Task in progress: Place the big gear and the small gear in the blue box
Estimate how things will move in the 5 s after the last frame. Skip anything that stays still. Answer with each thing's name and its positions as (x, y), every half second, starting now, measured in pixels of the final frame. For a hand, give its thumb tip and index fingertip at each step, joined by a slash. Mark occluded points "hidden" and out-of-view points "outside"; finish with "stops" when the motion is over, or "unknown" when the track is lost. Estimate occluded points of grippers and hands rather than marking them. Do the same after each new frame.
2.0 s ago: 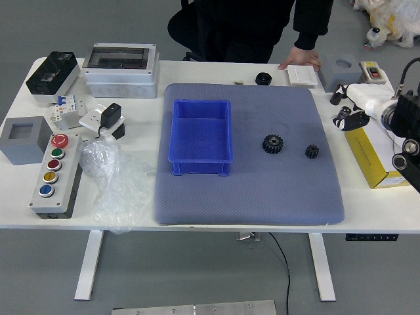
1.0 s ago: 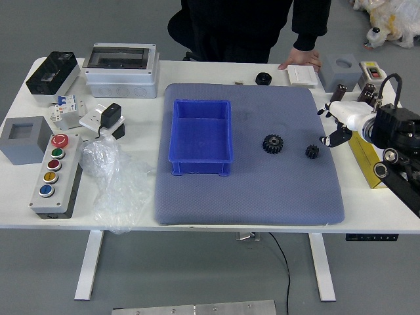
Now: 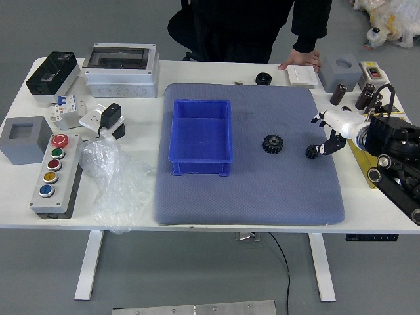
small black gear: (312, 152) (312, 152) (312, 152) (312, 152) (312, 152) (312, 152) (312, 152) (312, 152) (312, 151) (314, 148) (317, 134)
white robot hand: (318, 149)/(312, 122) (318, 154)/(312, 128) (318, 153)/(312, 128) (316, 155)/(310, 132) (314, 158)/(308, 137) (313, 160)/(308, 141) (312, 161)/(308, 145) (312, 160)/(308, 146) (313, 159)/(308, 145) (313, 156)/(310, 142) (316, 145)/(312, 129)

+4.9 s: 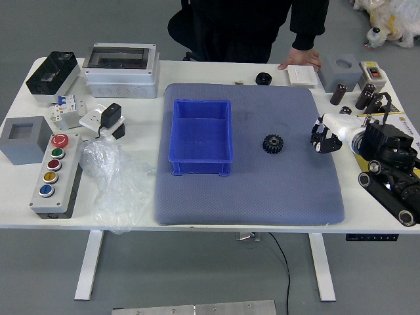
small black gear: (317, 138) (317, 121) (290, 104) (249, 105) (217, 117) (208, 132) (213, 157) (220, 161) stops
white robot hand: (316, 148)/(312, 132) (317, 132)/(312, 115) (292, 117)/(286, 97) (251, 118)/(244, 97) (220, 129)/(212, 109) (209, 139)/(202, 119) (207, 140)/(206, 115) (229, 130)/(231, 96) (258, 142)/(255, 112) (280, 150)/(271, 122) (283, 149)/(271, 123)
human hand on the right: (279, 68)/(299, 70) (279, 68)/(299, 70) (279, 68)/(299, 70) (279, 68)/(299, 70) (279, 68)/(299, 70) (279, 68)/(299, 70) (279, 68)/(299, 70) (284, 66)/(303, 68) (312, 54)/(320, 58) outside outside

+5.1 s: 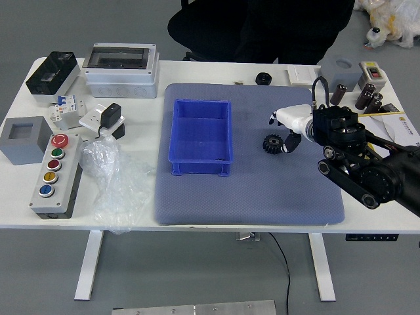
big black gear: (273, 144) (273, 144) (273, 144) (273, 144) (273, 144) (273, 144) (273, 144) (273, 144) (273, 142) (278, 136) (291, 124)
white robot hand: (283, 149)/(270, 123) (281, 152)/(268, 128) (280, 153)/(267, 129) (278, 152)/(267, 129) (277, 153)/(267, 131) (277, 154)/(267, 133) (277, 154)/(267, 135) (276, 156)/(267, 135) (276, 152)/(268, 133) (281, 147)/(273, 127) (295, 136)/(286, 114)
human hand on the right: outside outside outside outside outside outside outside outside outside (313, 45)/(323, 51) (305, 39)/(309, 44)

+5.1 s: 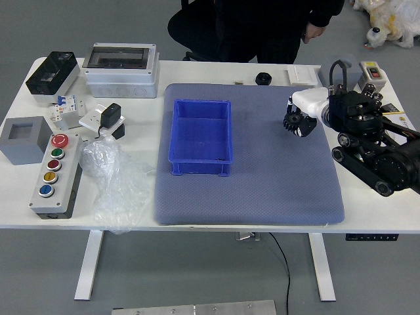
big black gear: (293, 121) (289, 107) (259, 99) (225, 114) (207, 122) (203, 130) (201, 142) (197, 149) stops
white robot hand: (297, 133)/(288, 112) (295, 119)/(283, 96) (265, 112)/(253, 89) (232, 125)/(219, 104) (214, 132)/(202, 112) (208, 133)/(199, 112) (210, 132)/(204, 107) (223, 127)/(218, 98) (266, 117)/(266, 87) (311, 100)/(318, 68) (359, 91)/(368, 56)
human hand on the right: (303, 37)/(306, 43) (304, 8)/(299, 22) (310, 11)/(309, 16) (293, 15)/(295, 24) (297, 26)/(292, 27) outside (313, 11)/(308, 16) outside outside (278, 14)/(285, 22) (295, 44)/(300, 50)
human hand on the left: outside outside outside (209, 2)/(207, 5) outside outside outside outside outside (203, 1)/(199, 3) (206, 17)/(200, 18)

